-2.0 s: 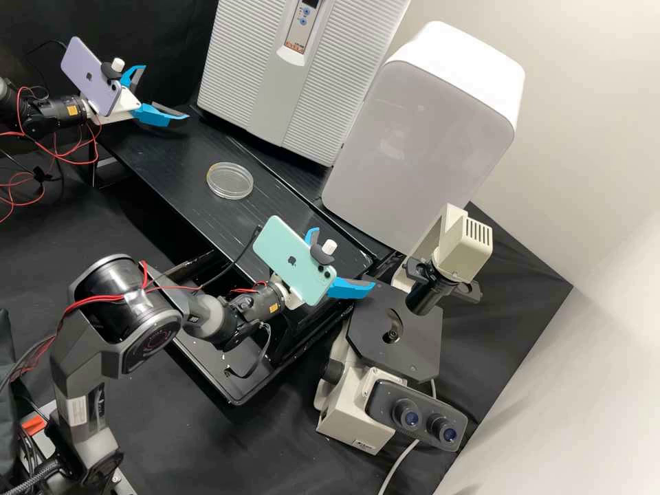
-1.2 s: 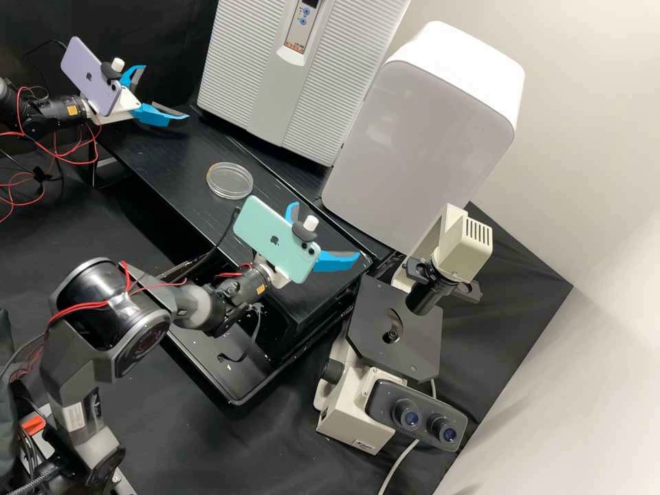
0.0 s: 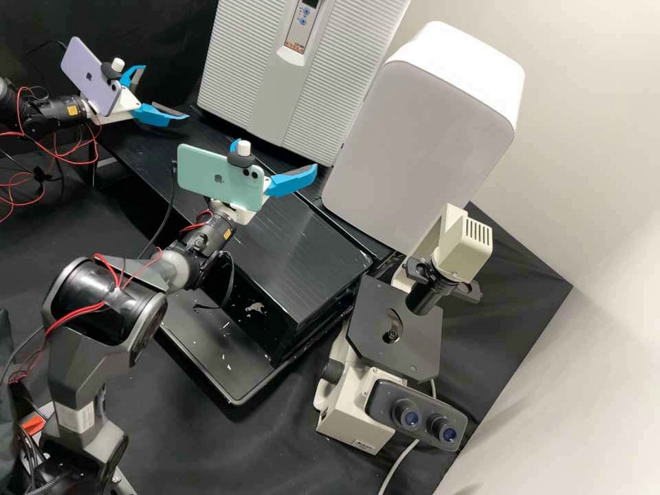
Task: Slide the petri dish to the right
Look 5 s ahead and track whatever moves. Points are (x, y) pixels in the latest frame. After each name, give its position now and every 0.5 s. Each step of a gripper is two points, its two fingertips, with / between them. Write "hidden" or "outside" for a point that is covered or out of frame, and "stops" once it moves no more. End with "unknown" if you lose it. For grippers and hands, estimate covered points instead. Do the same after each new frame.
robot's right gripper: (314, 167)/(243, 141) (297, 147)/(224, 127) (279, 158)/(208, 141) (281, 173)/(213, 150) (267, 178)/(198, 161) (274, 183)/(207, 166) (261, 182)/(192, 164) (262, 190)/(194, 166) (273, 202)/(206, 174) (277, 199)/(210, 172) (281, 196)/(215, 171)

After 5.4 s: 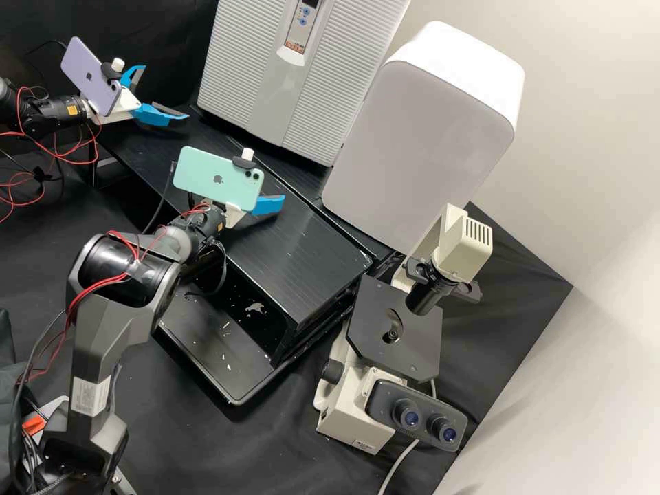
robot's right gripper: (282, 202)/(218, 175) (288, 213)/(225, 184) (293, 221)/(231, 190) (296, 226)/(234, 194) (296, 217)/(233, 184) (298, 201)/(234, 173) (298, 201)/(235, 173) (284, 189)/(245, 172) (279, 187)/(240, 171) (281, 190)/(243, 172) (282, 192)/(244, 173)

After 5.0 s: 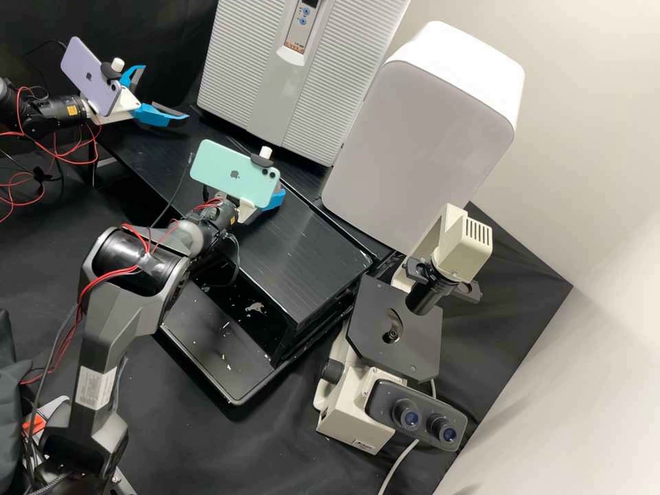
clear petri dish: (255, 186) (259, 195) (263, 203) (268, 213) (278, 224) (284, 233) (283, 238) (283, 243) (283, 246) stops
robot's right gripper: (281, 193)/(244, 173) (277, 203)/(239, 183) (283, 218)/(245, 198) (287, 231)/(249, 210) (294, 246)/(257, 224) (302, 257)/(265, 234) (299, 262)/(262, 239) (299, 269)/(262, 245) (309, 284)/(248, 243) (310, 286)/(250, 244) (314, 289)/(255, 246)

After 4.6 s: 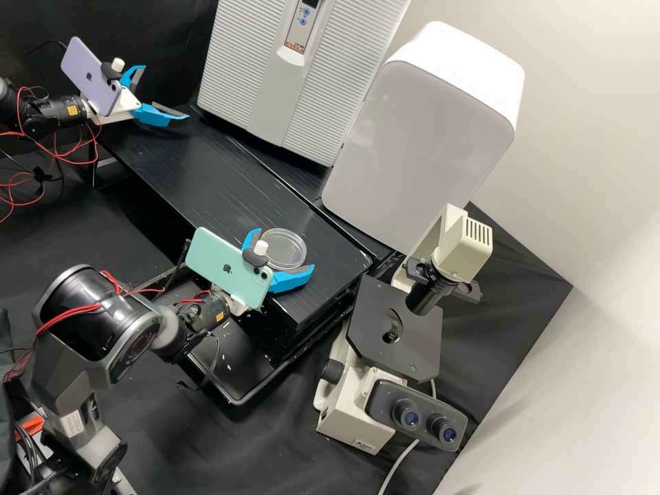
clear petri dish: (284, 250) (284, 250) (284, 250) (284, 250) (284, 250) (284, 249) (284, 249) (284, 249) (281, 253) (277, 259) (275, 264)
robot's right gripper: (311, 287)/(252, 245) (313, 289)/(255, 247) (312, 287)/(252, 246) (312, 286)/(253, 244) (313, 284)/(254, 242) (306, 267)/(271, 241) (306, 268)/(270, 242) (305, 267)/(269, 241) (302, 270)/(265, 244) (299, 279)/(262, 253) (296, 285)/(259, 258)

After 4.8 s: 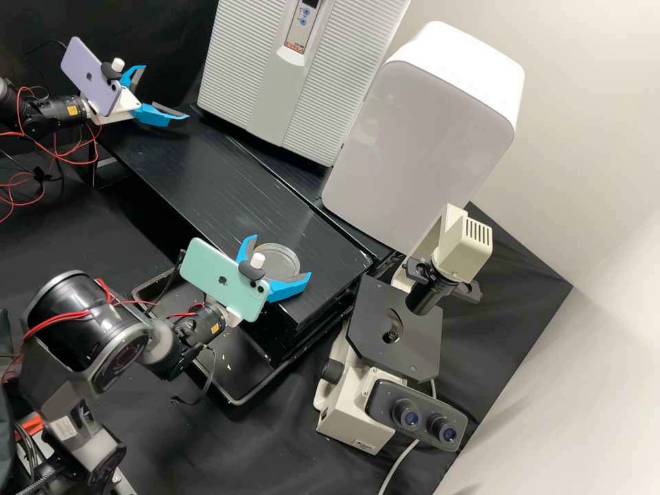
clear petri dish: (275, 263) (275, 265) (274, 269) (276, 270) (280, 271) (290, 273) (302, 277) (308, 276) (310, 274) (307, 272) (305, 271)
robot's right gripper: (297, 283)/(260, 256) (297, 285)/(260, 259) (297, 289)/(259, 262) (296, 291)/(259, 263) (301, 291)/(264, 264) (309, 292)/(273, 265) (323, 298)/(288, 269) (332, 300)/(300, 269) (327, 291)/(294, 261) (332, 295)/(276, 249) (333, 294)/(277, 248)

